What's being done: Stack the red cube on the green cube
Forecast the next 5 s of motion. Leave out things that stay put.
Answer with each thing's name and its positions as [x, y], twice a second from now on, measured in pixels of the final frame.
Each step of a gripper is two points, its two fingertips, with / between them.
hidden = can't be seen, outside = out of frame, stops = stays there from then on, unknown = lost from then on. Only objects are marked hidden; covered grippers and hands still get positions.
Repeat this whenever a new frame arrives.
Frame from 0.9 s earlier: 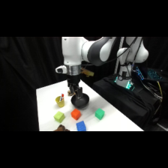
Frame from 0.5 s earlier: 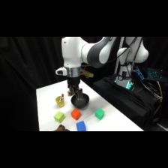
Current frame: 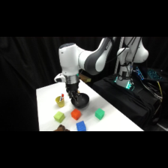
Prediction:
red cube: [76, 114] [76, 114] [76, 114] [76, 114] [76, 114] [76, 114] [76, 114] [76, 113] [76, 111] [80, 110] [89, 109]
gripper: [71, 97]/[78, 104] [71, 102]/[78, 108] [71, 105]/[78, 112] [72, 108]/[80, 114] [74, 110]/[81, 116] [73, 112]/[80, 118] [73, 113]/[78, 117] [74, 112]/[78, 116] [74, 110]/[79, 114] [78, 109]/[83, 113] [87, 108]/[92, 111]

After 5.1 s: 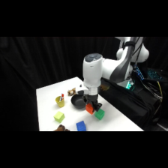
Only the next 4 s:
red cube: [91, 108] [97, 108] [99, 107] [100, 108] stops
gripper: [88, 107]/[93, 111] [94, 107]/[100, 111] [96, 107]/[102, 110] [98, 107]/[103, 110] [97, 108]/[102, 112] [96, 107]/[104, 113] [95, 106]/[105, 112] [94, 103]/[105, 109] [95, 97]/[106, 104]

